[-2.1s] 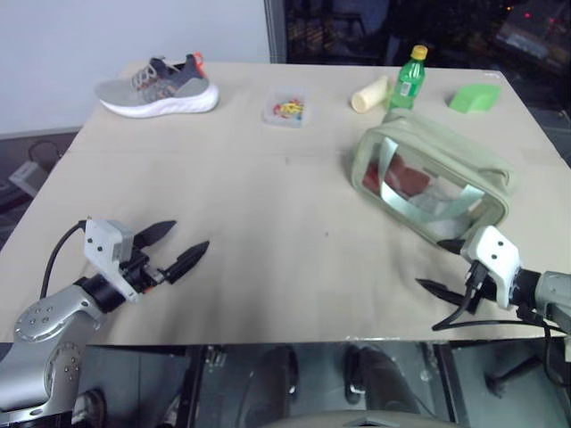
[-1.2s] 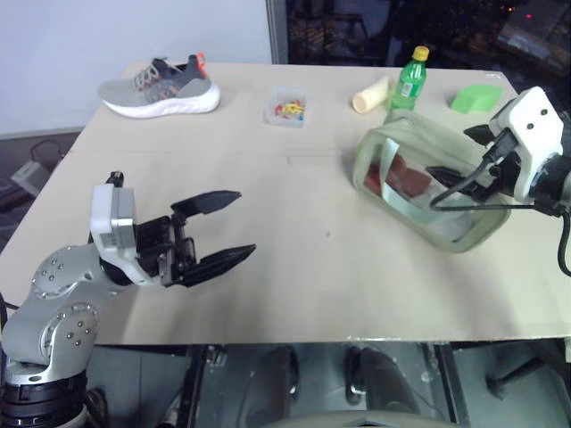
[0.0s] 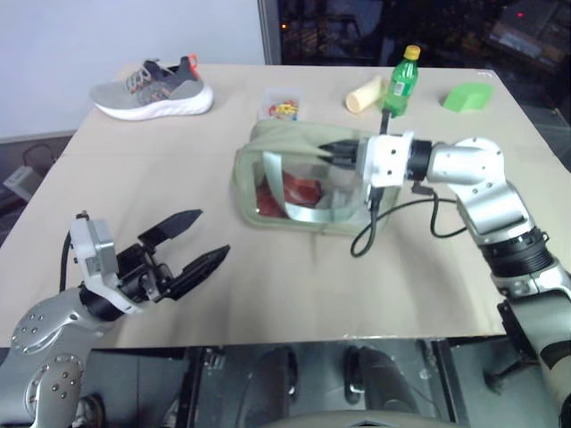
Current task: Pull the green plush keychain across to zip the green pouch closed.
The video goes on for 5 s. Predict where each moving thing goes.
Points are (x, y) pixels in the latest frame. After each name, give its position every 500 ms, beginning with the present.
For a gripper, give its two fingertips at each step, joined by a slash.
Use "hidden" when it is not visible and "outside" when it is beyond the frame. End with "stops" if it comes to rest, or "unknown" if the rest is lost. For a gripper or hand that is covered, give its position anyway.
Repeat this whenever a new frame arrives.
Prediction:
green pouch with clear window: (315, 177) (314, 192) (318, 192) (318, 192) (318, 192) (317, 192) (316, 192) (315, 192) (313, 192) (309, 192) (307, 192)
green plush keychain: hidden (241, 182) (244, 181) (244, 181) (244, 181) (243, 181) (242, 181) (239, 176) (232, 155) (250, 133) (281, 145)
left gripper: (203, 210)/(230, 246) (194, 212)/(226, 242) (199, 211)/(229, 242) (207, 210)/(235, 241) (212, 207)/(239, 238) (205, 198)/(233, 227) (198, 195)/(229, 221) (212, 182)/(239, 204) (227, 168)/(230, 172) (224, 129)/(229, 143) (232, 136)/(243, 160)
right gripper: (318, 146)/(317, 157) (344, 187)/(340, 214) (356, 187)/(348, 232) (335, 178)/(327, 232) (319, 169)/(311, 224) (318, 165)/(311, 186) (313, 174)/(311, 182) (310, 175)/(308, 183) (308, 174)/(306, 182) (304, 173)/(303, 181) (318, 182)/(314, 202)

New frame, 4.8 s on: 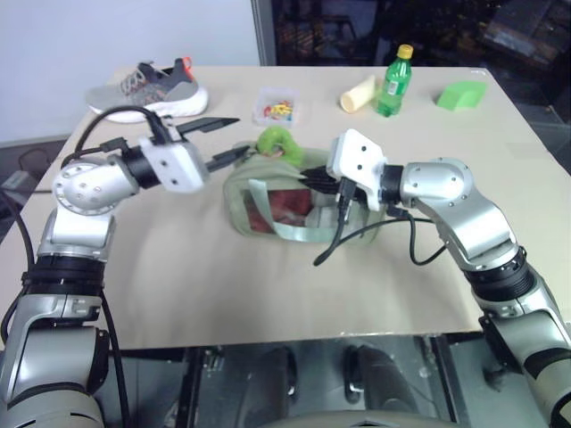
green pouch with clear window: (305, 192) (309, 192) (311, 192) (312, 191) (312, 191) (314, 191) (314, 191) (313, 190) (305, 177) (300, 173) (304, 179)
green plush keychain: (279, 145) (283, 145) (286, 144) (288, 144) (288, 144) (288, 144) (286, 142) (285, 123) (347, 89) (394, 106) (397, 163)
left gripper: (240, 119)/(250, 146) (220, 161)/(233, 180) (219, 188)/(234, 203) (231, 190)/(246, 204) (236, 195)/(247, 201) (238, 195)/(247, 198) (237, 196)/(246, 200) (236, 198)/(245, 201) (232, 196)/(241, 199) stops
right gripper: (300, 172)/(299, 180) (344, 198)/(336, 235) (369, 213)/(355, 270) (351, 197)/(335, 262) (348, 186)/(330, 253) (315, 102)/(290, 156) (293, 112)/(280, 135) (287, 106)/(281, 115) (349, 76)/(346, 85) (399, 99)/(397, 106) (396, 158)/(394, 165)

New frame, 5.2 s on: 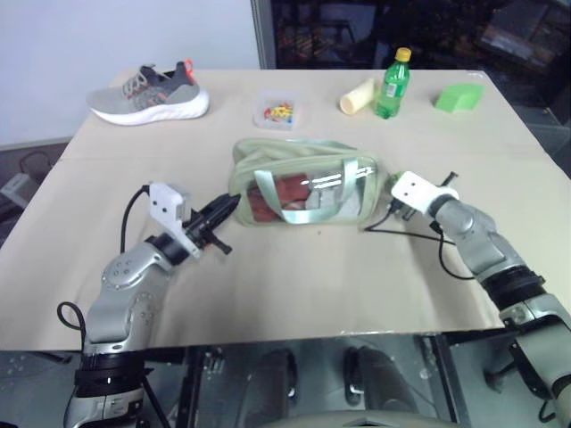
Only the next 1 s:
green plush keychain: (398, 185) (392, 189) (385, 192)
left gripper: (233, 193)/(241, 194) (220, 200)/(239, 209) (209, 206)/(238, 224)
right gripper: (395, 182)/(393, 188) (420, 188)/(405, 206) (443, 193)/(416, 221)

